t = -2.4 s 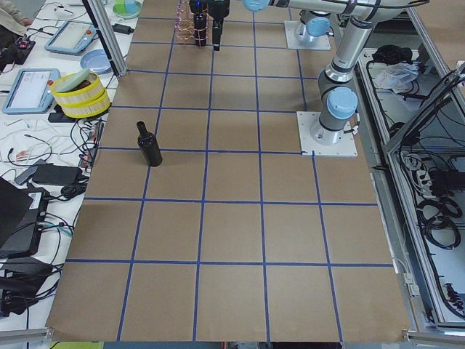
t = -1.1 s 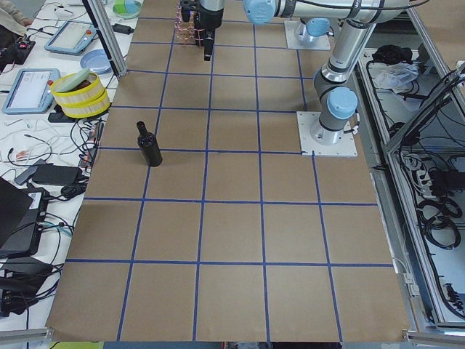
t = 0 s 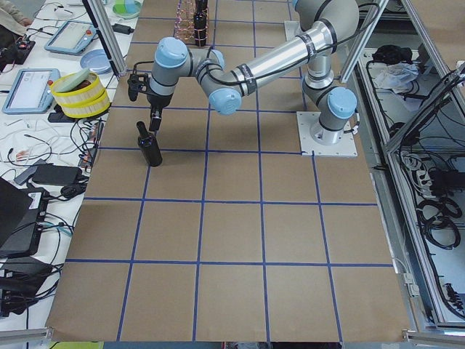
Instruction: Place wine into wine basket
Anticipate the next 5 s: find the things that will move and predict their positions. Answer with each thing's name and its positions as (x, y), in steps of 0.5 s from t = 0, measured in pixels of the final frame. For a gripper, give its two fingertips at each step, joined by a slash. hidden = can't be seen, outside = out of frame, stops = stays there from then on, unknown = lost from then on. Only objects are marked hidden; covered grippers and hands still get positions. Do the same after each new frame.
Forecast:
dark wine bottle: (149, 146) (149, 146) (149, 146) (149, 146) (149, 146) (150, 144) (153, 131) (167, 110) (193, 82) (212, 61) (212, 64)
robot's left gripper: (152, 129)/(153, 110) (145, 137)/(147, 118) (142, 140)/(145, 121) (139, 141)/(142, 124) (140, 139)/(141, 129) (141, 137)/(142, 130) (141, 129)/(143, 122) (163, 96)/(164, 90) (193, 62)/(193, 56) (209, 45)/(210, 41) (206, 49)/(207, 44)

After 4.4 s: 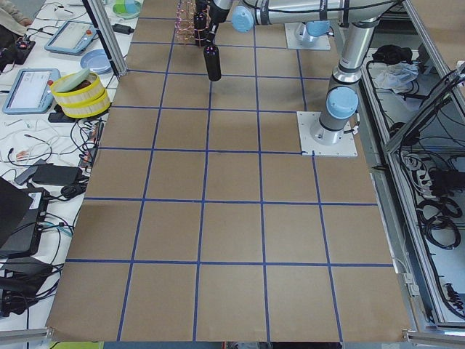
dark wine bottle: (212, 60) (212, 63) (212, 66) (212, 68) (213, 69) stops
robot's left gripper: (207, 45)/(208, 41) (206, 48)/(208, 43) (206, 50)/(207, 46) (207, 54)/(209, 50) (208, 55)/(209, 51) (208, 55)/(209, 51) (208, 55)/(209, 51) (208, 56)/(209, 51) (208, 56)/(209, 51) (208, 57)/(209, 48) (205, 51)/(207, 41)

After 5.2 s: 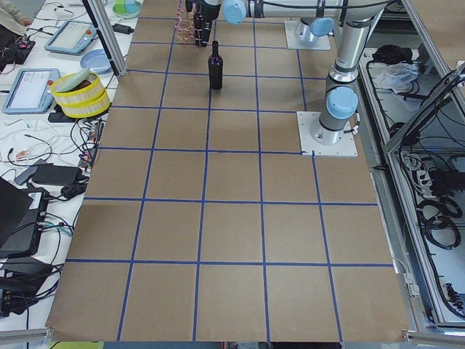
dark wine bottle: (216, 70) (216, 70) (216, 70) (216, 70) (216, 70) (216, 69) (216, 68) (216, 47) (216, 33) hidden hidden
robot's left gripper: (204, 47)/(205, 35) (204, 49)/(202, 33) (218, 49)/(216, 34) (219, 52)/(221, 37) stops
robot's right gripper: outside (212, 4)/outside (205, 31)/(210, 20) (207, 44)/(211, 33) (211, 53)/(214, 42) (213, 56)/(215, 47) (216, 56)/(217, 52) (215, 43)/(216, 39) (217, 5)/(218, 1) outside outside

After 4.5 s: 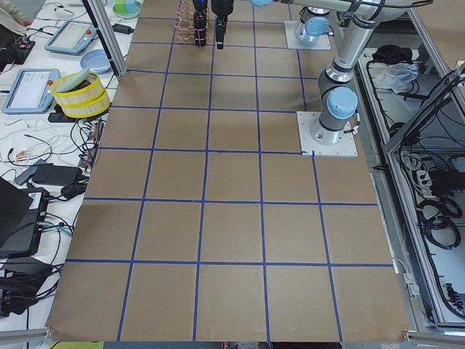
dark wine bottle: hidden hidden hidden (199, 8) (199, 13) (200, 18) stops

